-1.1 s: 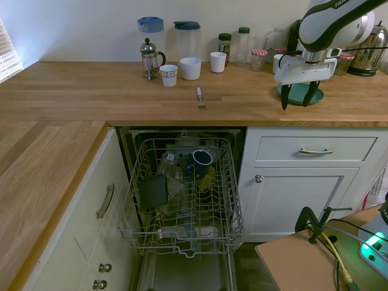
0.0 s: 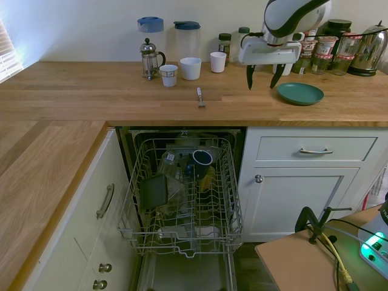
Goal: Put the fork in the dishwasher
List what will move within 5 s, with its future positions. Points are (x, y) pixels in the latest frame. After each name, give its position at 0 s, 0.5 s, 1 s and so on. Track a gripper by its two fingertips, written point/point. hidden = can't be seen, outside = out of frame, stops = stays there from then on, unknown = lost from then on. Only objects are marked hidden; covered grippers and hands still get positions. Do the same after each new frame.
fork with white handle: (200, 98) (200, 98) (200, 98) (200, 98) (200, 98) (200, 98) (203, 97) (207, 90) (216, 88) (216, 112) (211, 128)
robot gripper: (250, 90)/(271, 89) (219, 89)/(240, 89) (196, 93)/(216, 93) (191, 97)/(210, 97) (191, 98)/(209, 98) (196, 99)/(207, 99) (202, 99)/(204, 99) (206, 92)/(209, 92) (213, 91)/(216, 91) (214, 112)/(218, 112) (209, 127)/(213, 127)

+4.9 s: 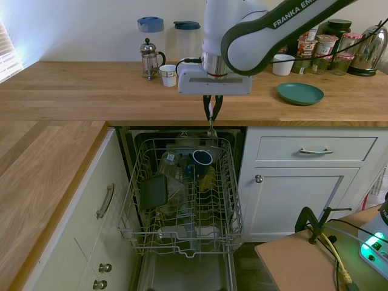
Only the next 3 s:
fork with white handle: (211, 122) (214, 164) (213, 191) (213, 198) (213, 201) (207, 207) (200, 214)
robot gripper: (209, 121)/(213, 121) (211, 165)/(216, 165) (211, 192)/(215, 192) (211, 200)/(215, 200) (211, 203)/(215, 203) (206, 200)/(216, 200) (200, 197)/(217, 197)

